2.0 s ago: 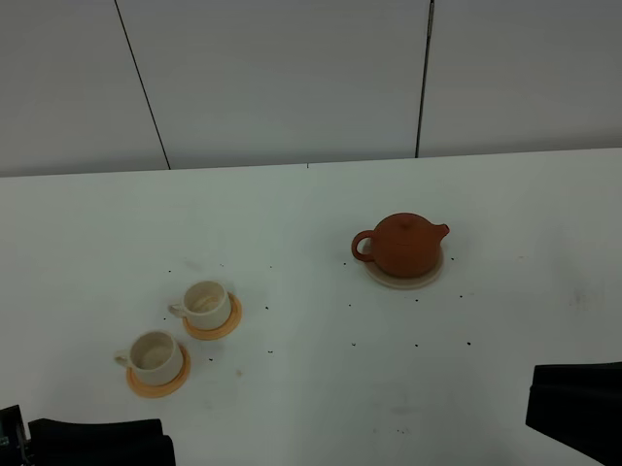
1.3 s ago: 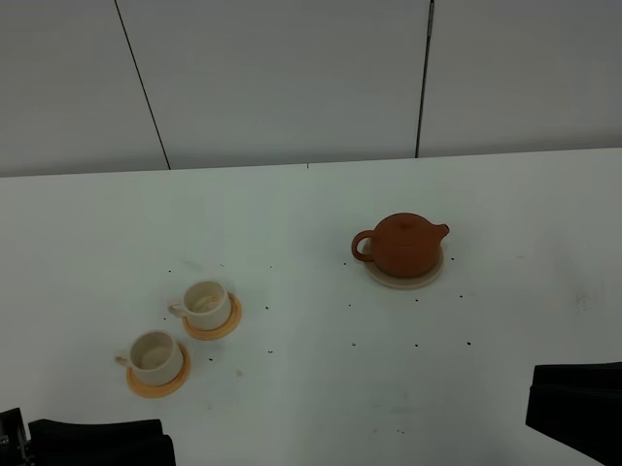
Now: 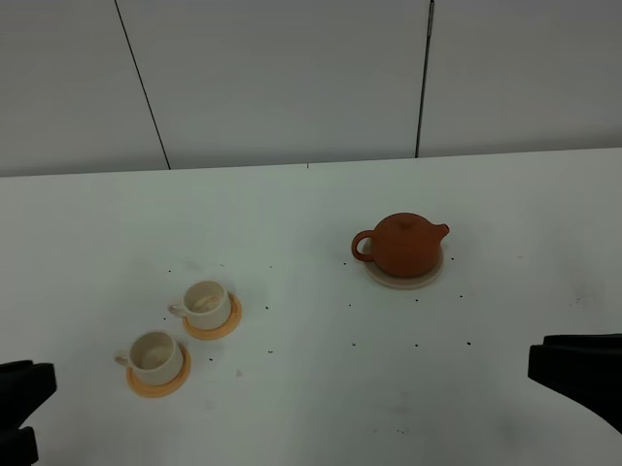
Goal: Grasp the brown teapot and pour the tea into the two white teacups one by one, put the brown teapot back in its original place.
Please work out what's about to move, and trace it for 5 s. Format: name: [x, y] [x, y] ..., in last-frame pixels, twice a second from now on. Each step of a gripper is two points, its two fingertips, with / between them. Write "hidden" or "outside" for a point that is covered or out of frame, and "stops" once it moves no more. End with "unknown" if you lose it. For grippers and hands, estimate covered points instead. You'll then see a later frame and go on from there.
right gripper: [531, 363]/[546, 341] [536, 402]/[552, 385] [580, 423]/[581, 408] [583, 427]/[583, 411] [583, 432]/[583, 415] [602, 428]/[602, 409] [595, 386]/[597, 367] [581, 335]/[586, 316] [532, 283]/[538, 266] [455, 230]/[461, 216] [373, 210]/[379, 191]

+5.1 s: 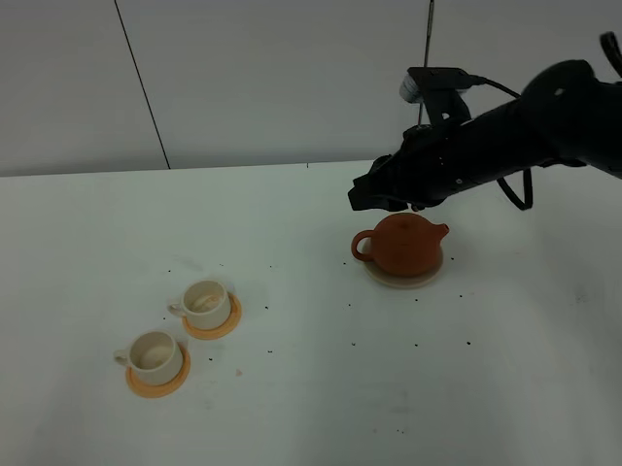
right gripper: [354, 205]/[360, 184] [333, 215]/[344, 202] [311, 226]/[328, 220] [297, 237]/[317, 237] [312, 254]/[329, 253] [319, 266]/[334, 263] [320, 276]/[337, 268] [319, 278]/[337, 270] [315, 263]/[332, 259] [313, 241]/[329, 242] [322, 251]/[338, 251]

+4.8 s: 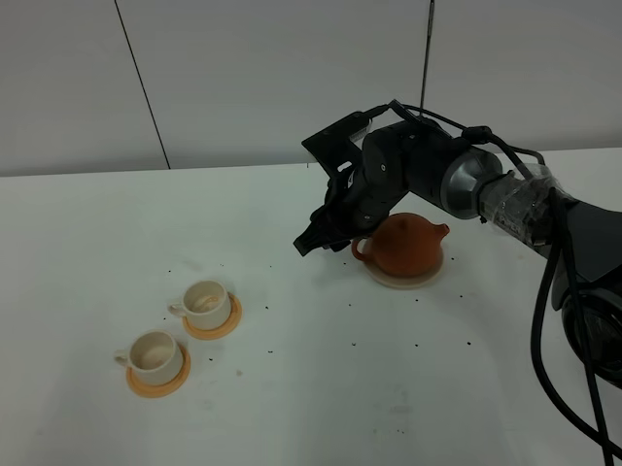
right gripper: [322, 248]/[338, 249] [322, 258]/[336, 256] [327, 268]/[341, 263] [316, 247]/[332, 247] [322, 244]/[337, 247] [331, 255]/[344, 255] [332, 263]/[346, 261] [339, 281]/[353, 272] [345, 288]/[360, 277] [352, 293]/[368, 280] [359, 296]/[377, 280]

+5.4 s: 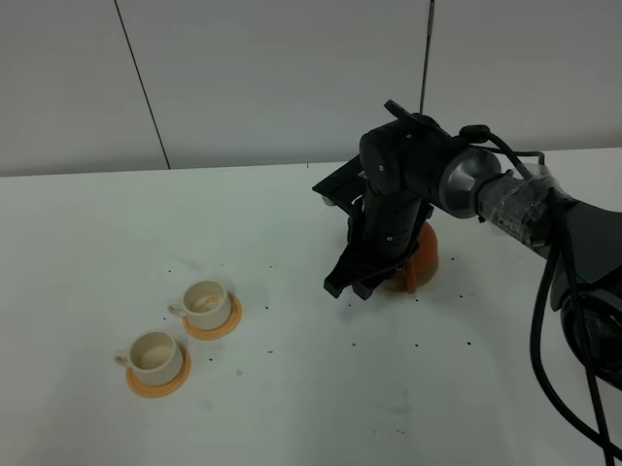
right gripper: [364, 298]/[384, 281] [358, 236]/[383, 220] [363, 239]/[391, 224] [380, 298]/[406, 282] [392, 295]/[417, 279] [388, 294]/[414, 278] [409, 268]/[437, 254] [426, 261]/[453, 248] [423, 274]/[451, 261] [414, 278]/[444, 267] [411, 275]/[441, 262]

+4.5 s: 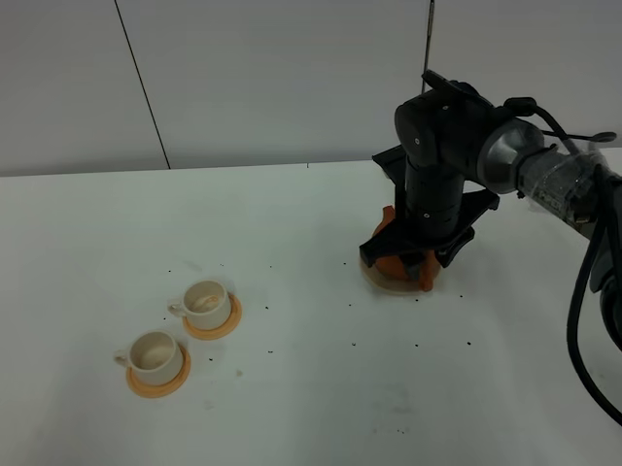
right gripper: [414, 279]/[444, 267] [411, 275]/[441, 262] [413, 275]/[441, 263] [413, 281]/[441, 270] [414, 285]/[440, 275] [418, 284]/[438, 275] [414, 273]/[435, 264] [418, 271]/[433, 264] [419, 270]/[432, 264] [419, 269]/[431, 263] [417, 265]/[429, 260]

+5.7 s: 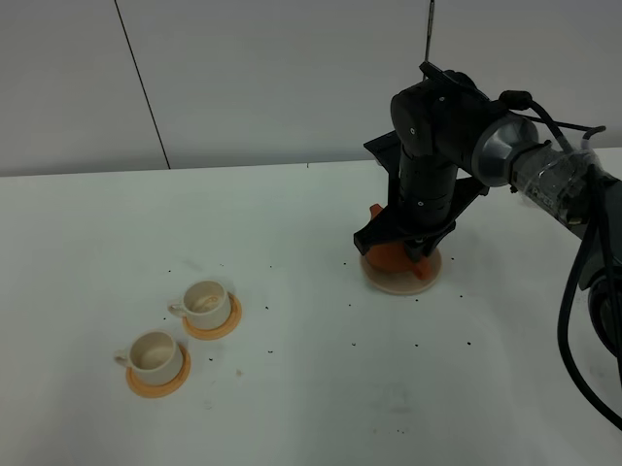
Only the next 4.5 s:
brown teapot: [398, 240] [397, 235] [393, 214] [359, 223] [323, 243] [287, 247] [277, 251] [269, 272] [261, 265] [255, 274]
right gripper: [415, 260]/[427, 255] [415, 256]/[427, 251] [414, 236]/[426, 231] [387, 242]/[397, 236] [358, 259]/[367, 253] [327, 264]/[336, 258] [316, 265]/[325, 259] [309, 276]/[318, 270] [301, 264]/[310, 258] [294, 270]/[303, 264]

